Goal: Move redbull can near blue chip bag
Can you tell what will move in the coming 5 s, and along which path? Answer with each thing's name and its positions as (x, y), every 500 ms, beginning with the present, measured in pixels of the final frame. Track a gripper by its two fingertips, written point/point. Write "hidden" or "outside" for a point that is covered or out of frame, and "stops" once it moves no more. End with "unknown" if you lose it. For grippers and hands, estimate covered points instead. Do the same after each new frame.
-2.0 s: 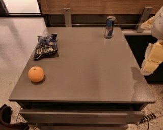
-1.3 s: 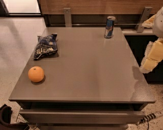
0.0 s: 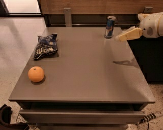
white robot gripper with yellow fingers: (116, 39)/(138, 16) (113, 35)/(139, 17) (112, 33)/(139, 18) (107, 33)/(132, 19) (105, 32)/(128, 20) (103, 32)/(125, 20) (102, 31)/(123, 21) (101, 29)/(121, 21) (100, 27)/(118, 20) (103, 25)/(114, 21) (103, 24)/(113, 21)

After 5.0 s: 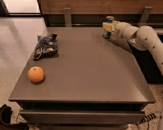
Red Bull can: (108, 27) (107, 27) (109, 24) (105, 21) (98, 22) (87, 27) (77, 32) (75, 34) (69, 39) (66, 42) (63, 45)
white robot gripper with yellow fingers: (103, 24)/(113, 21) (102, 24)/(112, 21) (103, 21)/(113, 18) (99, 19)/(109, 15) (91, 19)/(102, 14) (80, 25)/(91, 19) (69, 30)/(80, 24) (67, 32)/(78, 26) (62, 37)/(73, 31) (59, 41)/(69, 34) (55, 44)/(66, 36)

